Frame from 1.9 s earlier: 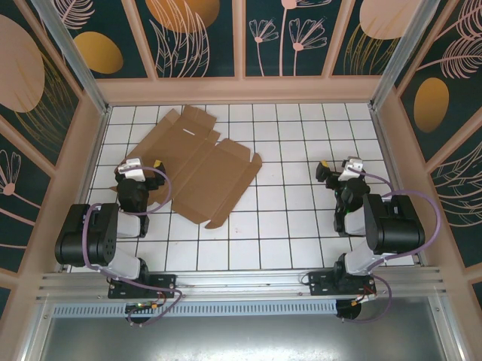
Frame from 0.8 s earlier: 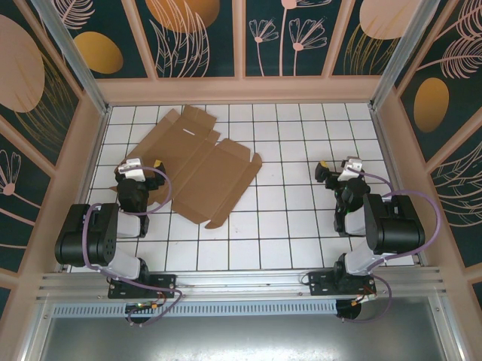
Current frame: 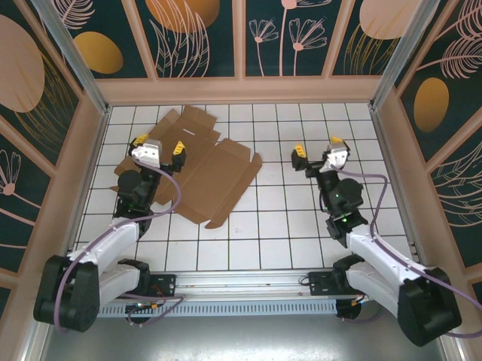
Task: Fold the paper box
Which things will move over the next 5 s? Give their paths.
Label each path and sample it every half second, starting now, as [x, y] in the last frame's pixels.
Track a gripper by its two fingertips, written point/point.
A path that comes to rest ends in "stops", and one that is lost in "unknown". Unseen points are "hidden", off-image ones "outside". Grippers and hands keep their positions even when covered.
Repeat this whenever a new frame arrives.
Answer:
brown cardboard box blank: [191, 167] [191, 167] [191, 167] [192, 167] [197, 169] [214, 176] [231, 182] [244, 187] stops
robot's left gripper: [149, 136]/[179, 142] [164, 131]/[193, 126] [201, 144]/[201, 144] [185, 138]/[185, 138] [180, 149]/[180, 149] [220, 153]/[220, 153] [248, 160]/[249, 159] [241, 153]/[241, 153] [236, 133]/[236, 133] stops
robot's right gripper: [300, 143]/[330, 138] [294, 127]/[319, 129] [264, 168]/[266, 168] [242, 162]/[242, 162] [246, 171]/[246, 171] [252, 193]/[255, 193] [273, 159]/[278, 160] [272, 156]/[277, 157] [274, 133]/[281, 134] [279, 128]/[288, 131] [275, 128]/[285, 131]

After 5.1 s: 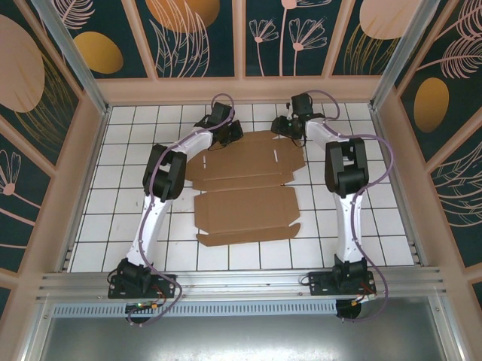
robot's left gripper: [239, 134]/[240, 134] [240, 134]/[240, 134] [240, 134]/[240, 134] [239, 134]/[239, 134] [237, 119]/[238, 119] [239, 151]/[239, 151] [237, 156]/[237, 156] stops
robot's right gripper: [275, 129]/[284, 131] [267, 129]/[275, 132] [255, 127]/[264, 129] [258, 127]/[267, 130] [267, 110]/[277, 114] [286, 146]/[296, 151] [283, 167]/[294, 171] [281, 167]/[293, 171] [287, 174]/[298, 178] [269, 175]/[279, 179] [263, 176]/[274, 179]

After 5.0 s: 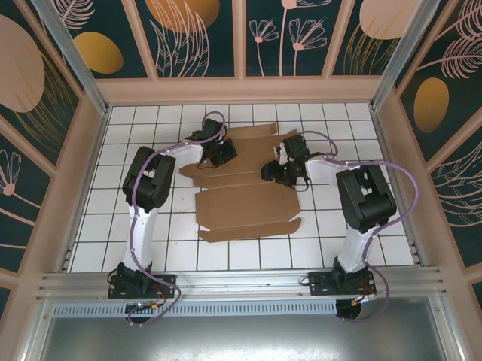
robot's left gripper: [234, 156]/[234, 156] [234, 156]/[234, 156] [233, 156]/[234, 156] [193, 130]/[200, 125] [191, 133]/[199, 127] [200, 137]/[208, 130] [213, 129]/[221, 123] [209, 133]/[217, 127] [187, 182]/[202, 171] [194, 182]/[208, 172] [208, 175]/[222, 167]
robot's right gripper: [263, 176]/[274, 179] [257, 141]/[261, 142] [258, 160]/[258, 160] stops

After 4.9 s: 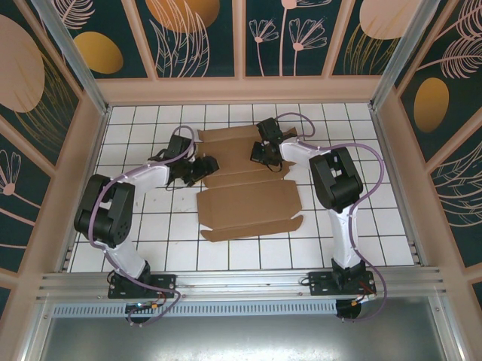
robot's left gripper: [203, 177]/[216, 169] [215, 180]/[228, 172] [175, 151]/[188, 141] [182, 168]/[188, 164] [192, 156]/[192, 156] [208, 154]/[218, 149] [216, 155]/[227, 150] [217, 155]/[229, 150] [214, 150]/[226, 144] [234, 128]/[241, 125] [241, 152]/[244, 151]
robot's right gripper: [258, 159]/[258, 159] [257, 159]/[258, 159] [258, 159]/[258, 159] [257, 159]/[257, 159] [257, 159]/[257, 159] [256, 160]/[256, 160] [254, 160]/[256, 161] [253, 160]/[257, 161] [254, 161]/[256, 161] [257, 154]/[260, 155] [292, 143]/[306, 148]

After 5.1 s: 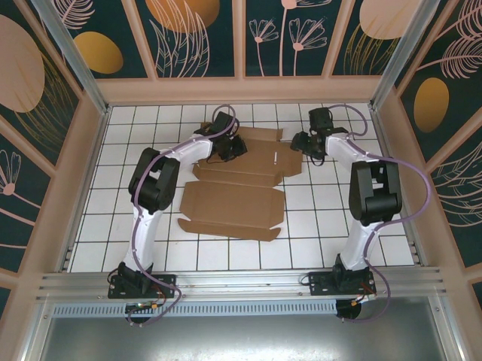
robot's right gripper: [296, 146]/[309, 151] [290, 154]/[296, 157] [283, 148]/[283, 148] [253, 151]/[265, 155] [251, 151]/[261, 156] [302, 138]/[311, 144] [280, 151]/[295, 158] [277, 153]/[283, 157] [251, 146]/[261, 151] [247, 151]/[259, 155] [273, 136]/[287, 140]

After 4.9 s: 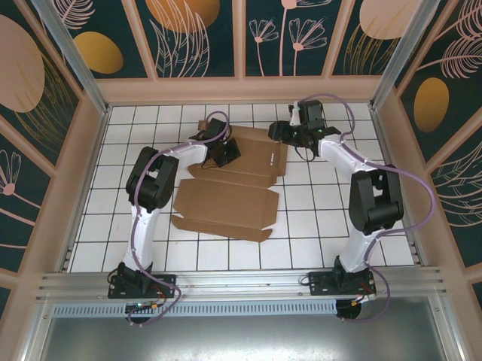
robot's left gripper: [237, 156]/[237, 156] [237, 156]/[237, 156] [236, 156]/[236, 156] [235, 155]/[236, 155] [235, 155]/[235, 155] [234, 155]/[235, 155] [233, 155]/[234, 155] [231, 155]/[232, 155] [231, 155]/[232, 155] [233, 156]/[233, 155] [223, 121]/[233, 118]
robot's right gripper: [270, 132]/[281, 136] [275, 158]/[288, 162] [275, 157]/[281, 161] [261, 150]/[267, 153] [249, 149]/[263, 155] [252, 146]/[267, 149] [276, 146]/[285, 149] [277, 144]/[277, 144] [271, 151]/[277, 148] [269, 125]/[271, 125] [260, 150]/[260, 150]

